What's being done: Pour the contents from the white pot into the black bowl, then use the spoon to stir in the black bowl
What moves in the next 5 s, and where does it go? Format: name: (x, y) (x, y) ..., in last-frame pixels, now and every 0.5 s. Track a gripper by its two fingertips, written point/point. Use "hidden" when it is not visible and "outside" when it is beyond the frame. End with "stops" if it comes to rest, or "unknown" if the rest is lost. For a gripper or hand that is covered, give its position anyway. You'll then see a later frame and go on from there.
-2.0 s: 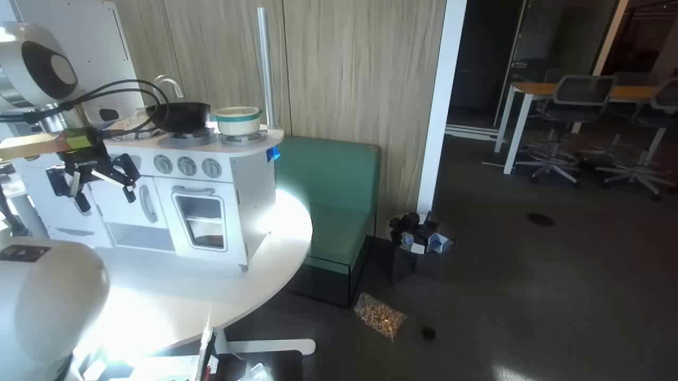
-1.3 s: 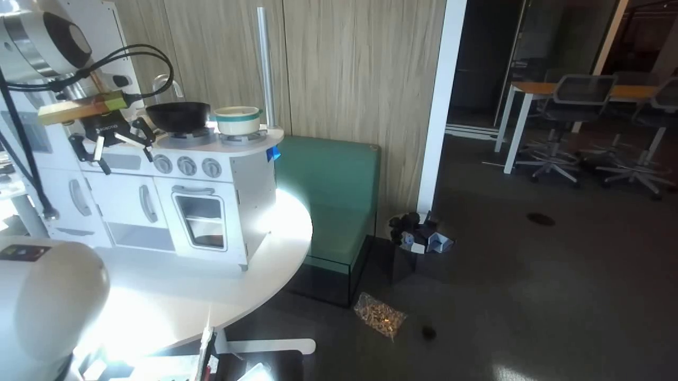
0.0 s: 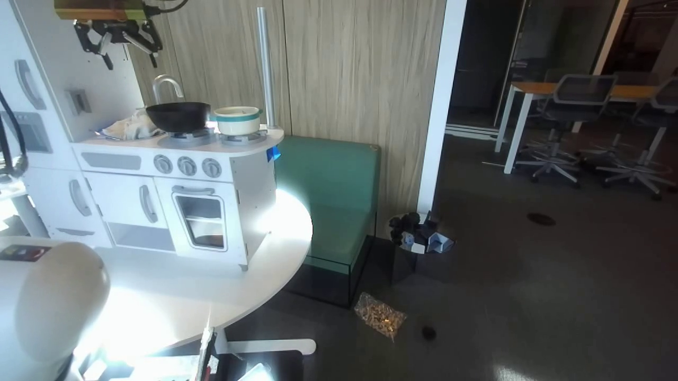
white pot with teal rim: (237, 121) (237, 121) (237, 121) (237, 121) (237, 121) (237, 120) (239, 117) (229, 110) (213, 83) (200, 64) (193, 65)
gripper: (154, 67)/(114, 69) (227, 68)/(193, 65) (257, 102)/(230, 93) (261, 117)/(239, 107) (265, 119)/(245, 112) (262, 120)/(253, 117) (258, 121)/(256, 121) (248, 116)/(247, 116) (229, 79)/(228, 79) (205, 44)/(205, 45) (201, 46)/(200, 48)

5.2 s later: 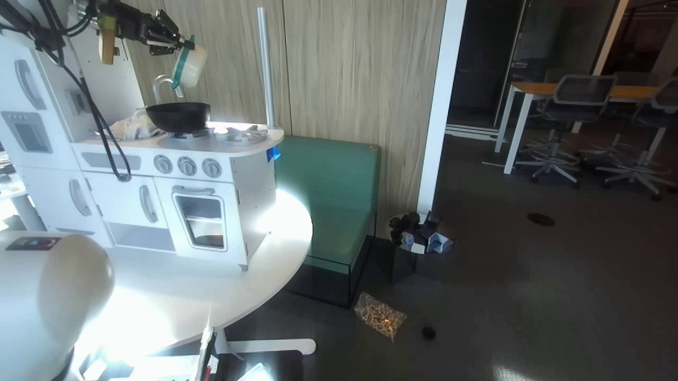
white pot with teal rim: (190, 66) (184, 70) (183, 72) (183, 73) (184, 66) (193, 66) (198, 60) (196, 50) (196, 48) (176, 43) (139, 21)
green toy vegetable: hidden hidden hidden hidden hidden hidden hidden hidden (194, 62) (173, 60) (146, 137)
gripper: (193, 46)/(193, 47) (182, 49)/(182, 51) (176, 46)/(177, 48) (177, 47)/(177, 49) (174, 38)/(174, 40) (190, 50)/(190, 52) (188, 39)/(188, 41) (182, 20)/(183, 22) (183, 30)/(184, 32) (175, 24)/(176, 26) outside

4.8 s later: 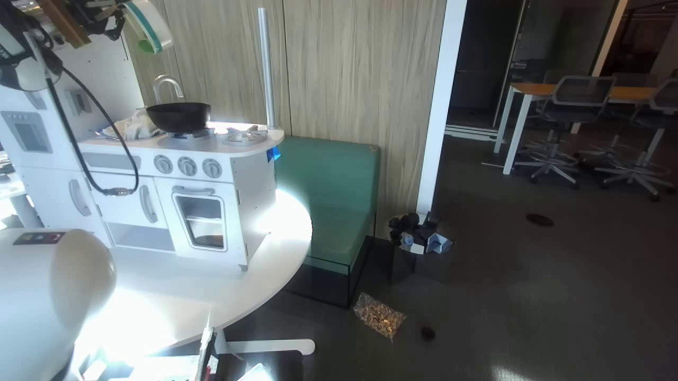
white pot with teal rim: (148, 26) (130, 14) (159, 34) (167, 55) (193, 70) (206, 89) (222, 90) (246, 94) (234, 106) (234, 120) (236, 120)
green toy vegetable: (146, 47) (144, 257) (126, 257) (111, 255) stops
gripper: outside/(129, 0) outside (150, 7)/(151, 9) (158, 24)/(158, 26) (206, 46)/(206, 48) (216, 72)/(215, 73) (251, 74)/(250, 75) (260, 89)/(258, 89) (255, 102)/(254, 102) (255, 117)/(254, 117) (257, 117)/(248, 118)

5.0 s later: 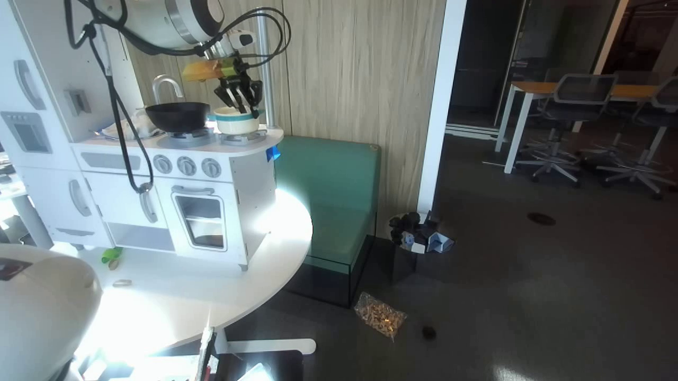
metal spoon: (112, 137) (112, 137) (112, 137) (112, 137) (112, 137) (112, 137) (112, 137) (112, 137) (116, 125) (120, 111) (121, 89)
gripper: (257, 117)/(248, 118) (236, 91)/(211, 98) (175, 76)/(143, 90) (130, 87)/(95, 104) (115, 112)/(85, 128) (107, 116)/(84, 133) (109, 121)/(87, 136) (107, 124)/(83, 138) (102, 130)/(92, 136) (101, 119)/(100, 120) (101, 73)/(100, 73)

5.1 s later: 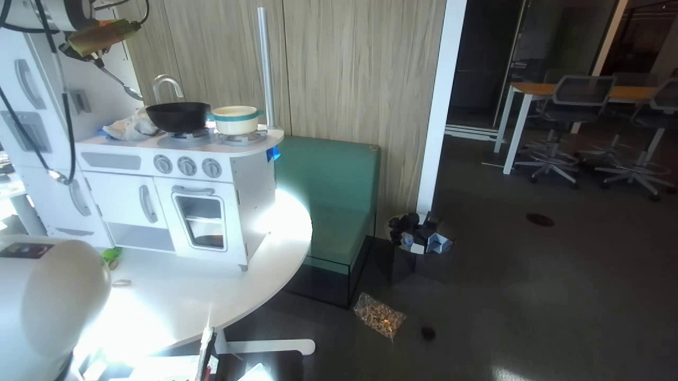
metal spoon: (121, 83) (138, 66) (154, 75) (158, 88) (162, 102) (165, 105) (173, 99) (158, 101) (167, 101) (180, 101) (178, 97)
gripper: (101, 66)/(99, 66) (121, 30)/(119, 31) (151, 40)/(149, 40) (188, 76)/(187, 76) (159, 83)/(157, 83) (162, 89)/(160, 90) (165, 77)/(164, 77) (147, 81)/(145, 81) (156, 82)/(155, 83) (169, 81)/(168, 81) (158, 76)/(157, 77)

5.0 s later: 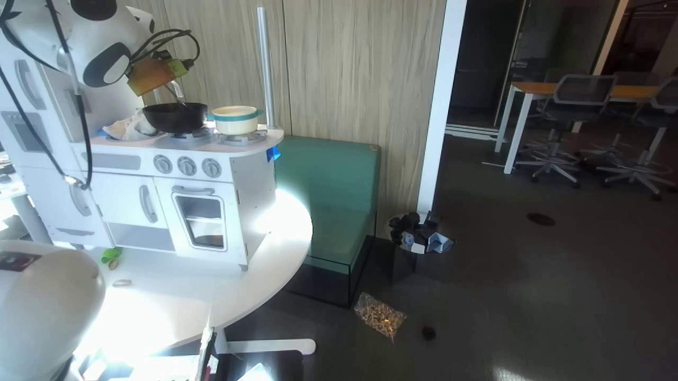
metal spoon: (178, 97) (157, 90) (157, 88) (138, 91) (129, 108) (119, 122) (108, 127) (109, 128) (113, 137) stops
gripper: (158, 76)/(157, 77) (135, 64)/(134, 64) (133, 59)/(131, 60) (107, 56)/(105, 57) (111, 80)/(110, 80) (101, 103)/(99, 103) (83, 111)/(82, 111) (83, 109)/(81, 110) (93, 102)/(81, 107) (109, 78)/(80, 89) (114, 84)/(82, 97)

